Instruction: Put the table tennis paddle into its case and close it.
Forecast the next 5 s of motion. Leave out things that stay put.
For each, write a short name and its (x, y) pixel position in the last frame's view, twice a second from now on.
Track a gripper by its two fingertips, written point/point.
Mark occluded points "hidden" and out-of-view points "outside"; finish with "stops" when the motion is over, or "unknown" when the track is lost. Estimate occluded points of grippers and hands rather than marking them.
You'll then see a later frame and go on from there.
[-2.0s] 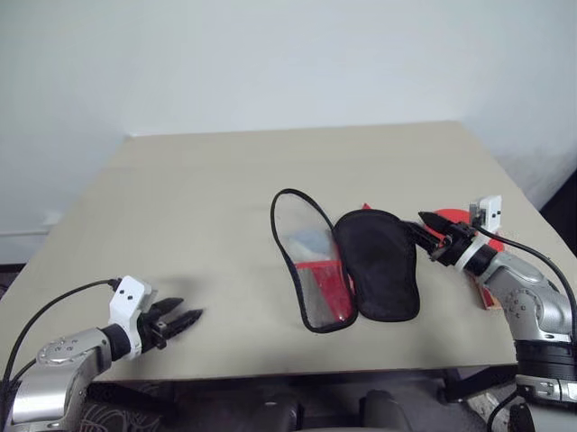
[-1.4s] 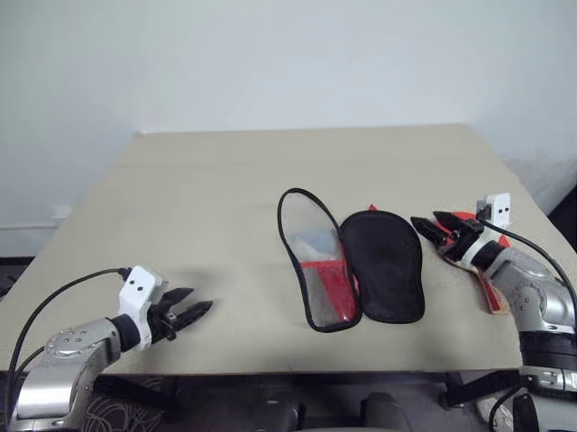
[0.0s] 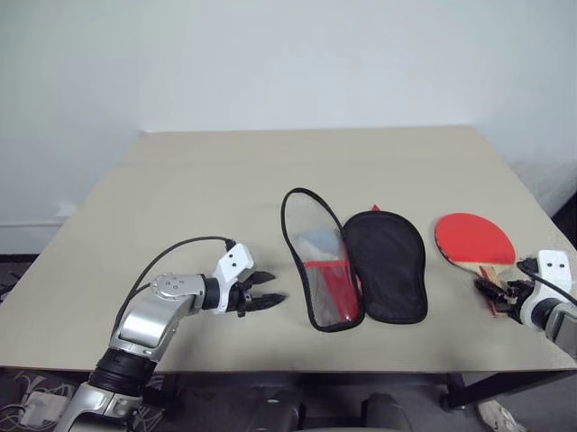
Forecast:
red table tennis paddle: (474, 254) (474, 254) (467, 234) (415, 217) (387, 245) (375, 251) (371, 253) (374, 253) (378, 253) (373, 251) (372, 251)
red and black paddle case: (350, 265) (350, 265) (350, 265) (350, 265) (350, 265) (350, 265) (354, 261) (353, 262) (377, 255) stops
left gripper: (276, 277)/(286, 297) (277, 275)/(288, 295) (279, 275)/(288, 294) (280, 273)/(291, 292) (283, 272)/(294, 290) (283, 273)/(294, 292) (281, 274)/(292, 294) (285, 273)/(295, 292) (331, 245)/(346, 261) (339, 250)/(356, 260) (339, 258)/(353, 266)
right gripper: (474, 281)/(494, 277) (471, 279)/(482, 276) (466, 263)/(477, 261) (415, 252)/(425, 249) (392, 283)/(402, 273) (380, 291)/(392, 277) (367, 283)/(386, 272) (379, 257)/(403, 258) (445, 190)/(472, 203) (450, 192)/(476, 207) (444, 193)/(470, 208)

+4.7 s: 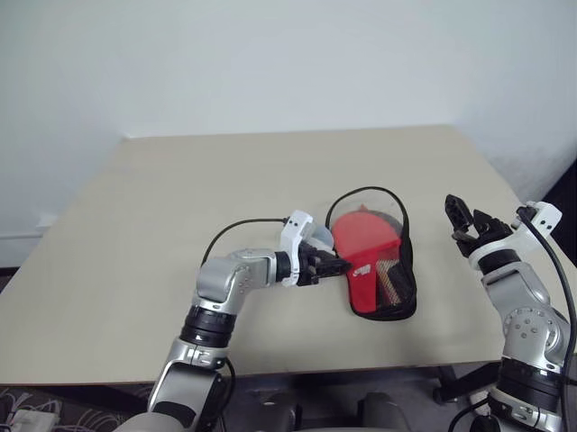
red table tennis paddle: (371, 251) (372, 251) (373, 250) (374, 250) (374, 251) (375, 252) (371, 265) (368, 278) (369, 280) stops
red and black paddle case: (374, 256) (375, 258) (375, 260) (376, 262) (376, 262) (376, 264) (371, 277) (367, 291) (369, 294) (372, 297) (374, 298)
blue plush zipper charm: (314, 241) (313, 242) (312, 242) (313, 242) (315, 244) (312, 249) (306, 253) (300, 256) (302, 257) stops
left gripper: (335, 256)/(352, 265) (341, 260)/(353, 267) (346, 265)/(355, 270) (358, 269)/(363, 273) (373, 278)/(379, 283) (364, 293)/(370, 297) (352, 308)/(356, 313) (345, 320)/(350, 325) (343, 309)/(352, 319) (339, 293)/(355, 310) (345, 280)/(364, 305)
right gripper: (448, 194)/(474, 210) (441, 193)/(467, 207) (433, 191)/(460, 205) (428, 191)/(455, 203) (432, 194)/(459, 206) (435, 196)/(464, 208) (434, 198)/(464, 211) (426, 200)/(457, 211) (411, 197)/(441, 204) (394, 193)/(424, 195) (375, 190)/(403, 188)

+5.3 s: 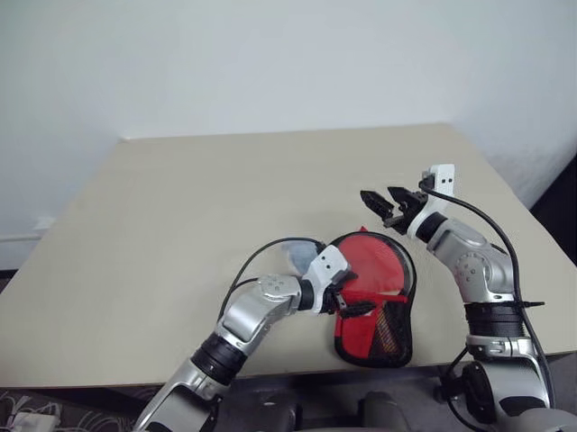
red table tennis paddle: (372, 283) (374, 285) (374, 285) (374, 287) (374, 287) (373, 286) (372, 286) (372, 285) (373, 285) (375, 286) (386, 288)
red and black paddle case: (373, 298) (375, 300) (375, 301) (375, 302) (375, 302) (374, 301) (372, 300) (372, 300) (373, 300) (375, 300) (386, 302)
blue plush zipper charm: (305, 257) (307, 259) (308, 259) (308, 260) (308, 262) (311, 249) (319, 232) (337, 222) (371, 216) (402, 215) (421, 222)
right gripper: (361, 191)/(388, 187) (311, 202)/(333, 191) (294, 243)/(310, 227) (297, 250)/(311, 237) (297, 262)/(310, 251) (305, 249)/(313, 242) (316, 229)/(322, 225) (333, 216)/(339, 214) (364, 208)/(371, 206) (393, 205)/(401, 203) (414, 213)/(422, 212)

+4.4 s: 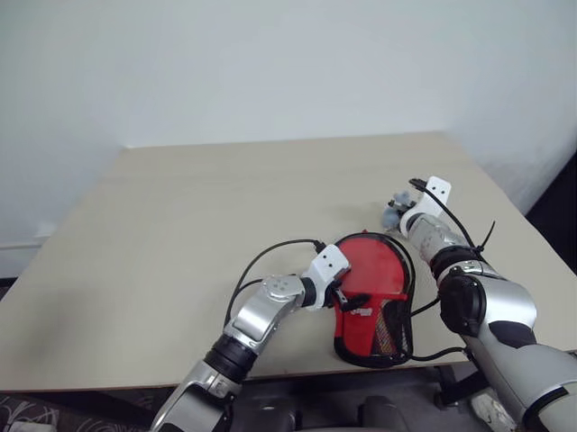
red table tennis paddle: (373, 285) (384, 288) (395, 291) (398, 292) (398, 292) (398, 292) (399, 294) (399, 296) (406, 305) (400, 301) (397, 299)
red and black paddle case: (373, 300) (384, 302) (394, 303) (397, 304) (397, 305) (397, 305) (397, 307) (397, 309) (403, 319) (398, 316) (395, 313)
blue plush zipper charm: (398, 213) (418, 220) (437, 228) (449, 234) (457, 244) (465, 254) (469, 277) (469, 305) (473, 337) (469, 326) (465, 321)
left gripper: (352, 267)/(371, 297) (355, 268)/(373, 298) (358, 270)/(376, 299) (364, 262)/(381, 289) (377, 265)/(392, 292) (390, 268)/(403, 295) (394, 269)/(407, 298) (393, 271)/(407, 299) (393, 271)/(406, 300) (385, 267)/(398, 295) (382, 265)/(396, 293)
right gripper: (389, 203)/(397, 202) (410, 212)/(418, 210) (431, 220)/(439, 218) (443, 228)/(451, 226) (451, 240)/(459, 237) (460, 252)/(467, 249) (466, 273)/(473, 272) (466, 301)/(473, 302) (468, 337)/(476, 338) (466, 322)/(473, 323) (461, 314)/(467, 314)

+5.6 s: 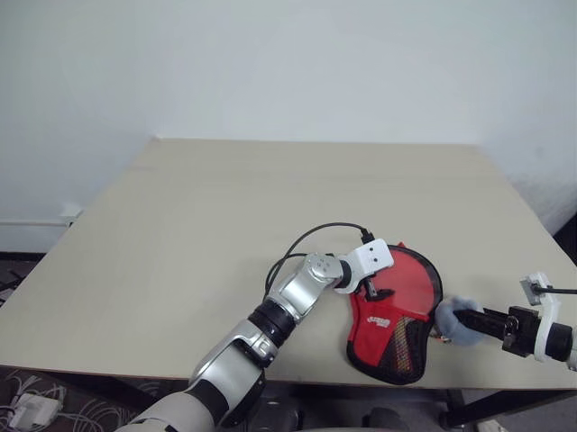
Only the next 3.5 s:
blue plush zipper charm: (461, 321) (460, 335) (463, 361) (457, 375) (442, 330) (430, 316) (463, 350) (459, 339)
left gripper: (381, 265)/(395, 292) (381, 265)/(394, 292) (382, 266)/(395, 293) (382, 266)/(396, 293) (382, 266)/(395, 293) (379, 265)/(393, 292) (360, 247)/(373, 271) (325, 222)/(344, 245)
right gripper: (453, 312)/(460, 311) (454, 330)/(460, 328) (459, 357)/(465, 355) (452, 372)/(458, 369) (437, 325)/(447, 323) (424, 302)/(446, 298) (438, 262)/(457, 262) (453, 249)/(470, 248)

